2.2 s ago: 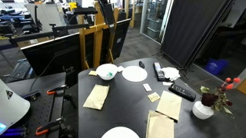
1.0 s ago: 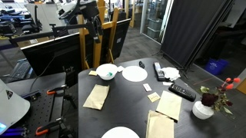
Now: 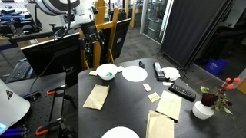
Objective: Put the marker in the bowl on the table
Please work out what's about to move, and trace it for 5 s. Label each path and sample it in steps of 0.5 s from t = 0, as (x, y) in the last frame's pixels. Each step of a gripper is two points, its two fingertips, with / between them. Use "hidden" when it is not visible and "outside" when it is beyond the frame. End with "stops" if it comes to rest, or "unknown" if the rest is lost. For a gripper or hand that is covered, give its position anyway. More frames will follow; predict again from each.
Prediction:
gripper: (92, 55)/(102, 48) (94, 59)/(105, 53) (95, 59)/(106, 54) (93, 62)/(105, 56) (96, 64)/(108, 59) (100, 67)/(110, 63) (102, 68)/(111, 64) (102, 71)/(111, 67) (103, 73)/(112, 69) (104, 74)/(112, 71) (108, 74)/(111, 73)

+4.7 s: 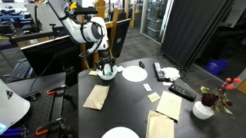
green-capped marker: (108, 74) (109, 74) (108, 69) (107, 64) (109, 60) (113, 64) (116, 69) (119, 77) (119, 90) (121, 101) (124, 108)
gripper: (105, 74)/(112, 72) (108, 74)/(111, 73) (108, 72)/(110, 71) (106, 65)/(109, 64) (107, 60)/(109, 59) (111, 60)/(113, 59) (116, 68)/(118, 66) (116, 79)/(117, 77) (115, 93)/(116, 90) (118, 104)/(119, 100) (123, 110)/(123, 107)

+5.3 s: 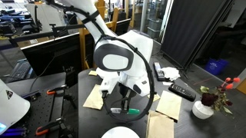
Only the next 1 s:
green-capped marker: (125, 111) (124, 114) (124, 116)
gripper: (123, 114)/(123, 110) (123, 118)/(123, 112) (126, 115)/(127, 101)

